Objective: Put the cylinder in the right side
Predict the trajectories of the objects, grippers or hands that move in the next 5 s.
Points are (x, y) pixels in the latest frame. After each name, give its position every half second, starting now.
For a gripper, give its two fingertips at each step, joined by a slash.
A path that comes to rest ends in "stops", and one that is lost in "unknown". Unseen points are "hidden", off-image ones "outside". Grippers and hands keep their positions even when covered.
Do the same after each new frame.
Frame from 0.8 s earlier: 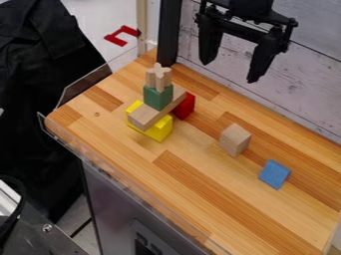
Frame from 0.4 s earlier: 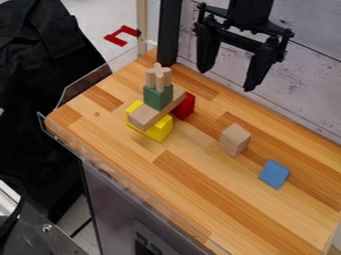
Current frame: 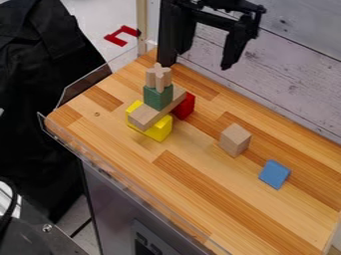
cross-shaped wooden block: (158, 77) (158, 77) (158, 77) (158, 77) (158, 77) (156, 77) (158, 70) (192, 74) (231, 95) (238, 113) (237, 123)
black robot gripper: (182, 53)/(225, 69) (159, 51)/(201, 67) (137, 49)/(176, 66) (130, 56)/(167, 70) (133, 70)/(169, 78) (138, 75)/(163, 80) (142, 68)/(164, 74) (177, 71)/(200, 78) (217, 90)/(240, 99) (224, 110)/(246, 118) (223, 120)/(245, 129)

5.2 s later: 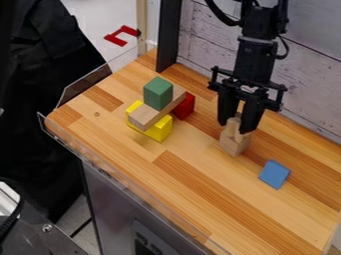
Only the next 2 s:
black robot gripper: (223, 125)/(244, 133) (225, 125)/(250, 135) (217, 121)/(254, 137) (214, 71)/(256, 90) (196, 59)/(239, 79)

